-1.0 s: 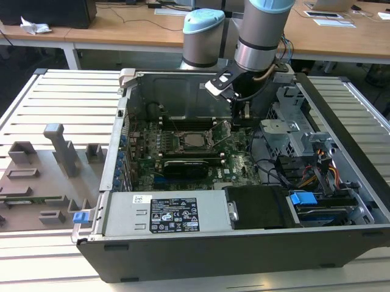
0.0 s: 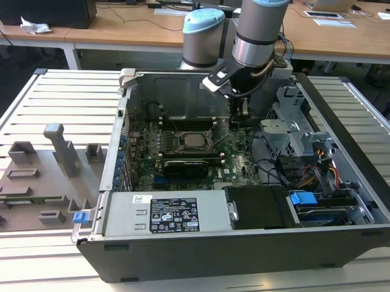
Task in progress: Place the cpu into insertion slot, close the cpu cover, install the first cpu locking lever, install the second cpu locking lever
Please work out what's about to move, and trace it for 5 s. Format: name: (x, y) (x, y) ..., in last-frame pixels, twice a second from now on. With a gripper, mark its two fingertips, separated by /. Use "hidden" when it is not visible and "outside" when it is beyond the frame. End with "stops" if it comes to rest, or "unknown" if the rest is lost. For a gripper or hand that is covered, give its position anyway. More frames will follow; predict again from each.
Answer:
first metal CPU locking lever: (221, 140) (219, 139) (216, 138) (214, 137) (211, 136) (209, 137) (208, 138) (206, 139) (204, 140) (198, 143) (197, 144)
gripper: (232, 128)/(232, 127) (229, 127)/(229, 127) (222, 127)/(222, 127) (218, 127)/(218, 127) (216, 127)/(216, 127) (214, 127)/(214, 127) (210, 129)/(210, 129) (203, 133)/(203, 133) (196, 136)/(196, 136) (185, 138)/(185, 138) (181, 140)/(181, 140)

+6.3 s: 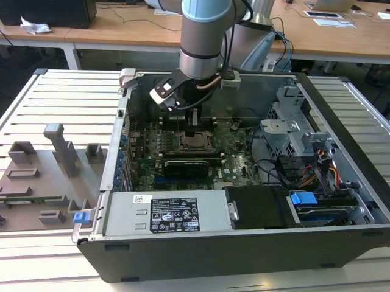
gripper: (190, 136)/(190, 136) (194, 138)/(194, 138) (198, 133)/(198, 133) (199, 121)/(199, 121) stops

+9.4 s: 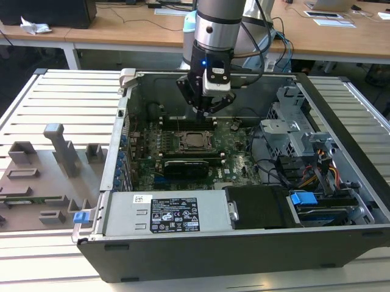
gripper: (200, 123)/(200, 123) (200, 123)/(200, 123) (200, 124)/(200, 123) (201, 124)/(200, 124) (201, 124)/(201, 124) (201, 124)/(201, 124) (202, 124)/(202, 124) (202, 123)/(202, 123) (201, 118)/(201, 118) (201, 114)/(200, 114) (200, 114)/(200, 114)

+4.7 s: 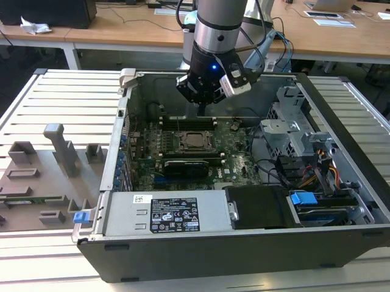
gripper: (200, 114)/(200, 114) (200, 114)/(200, 114) (201, 111)/(200, 111) (201, 111)/(200, 111) (197, 111)/(197, 111) (192, 111)/(192, 111) (188, 111)/(187, 111) (183, 111)/(183, 111) (178, 111)/(177, 111) (172, 111)/(172, 111) (170, 110)/(169, 110)

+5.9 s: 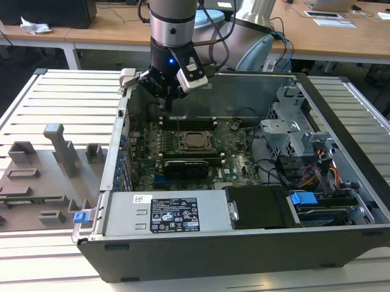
second metal CPU locking lever: (178, 124) (178, 124) (180, 124) (184, 125) (189, 126) stops
gripper: (169, 110)/(168, 110) (169, 111)/(169, 111) (173, 112)/(173, 112) (182, 112)/(182, 112) (185, 112)/(185, 112) (185, 112)/(185, 112) (185, 114)/(184, 114) (184, 116)/(184, 116) (184, 117)/(184, 117) (184, 118)/(184, 118) (184, 120)/(184, 120)

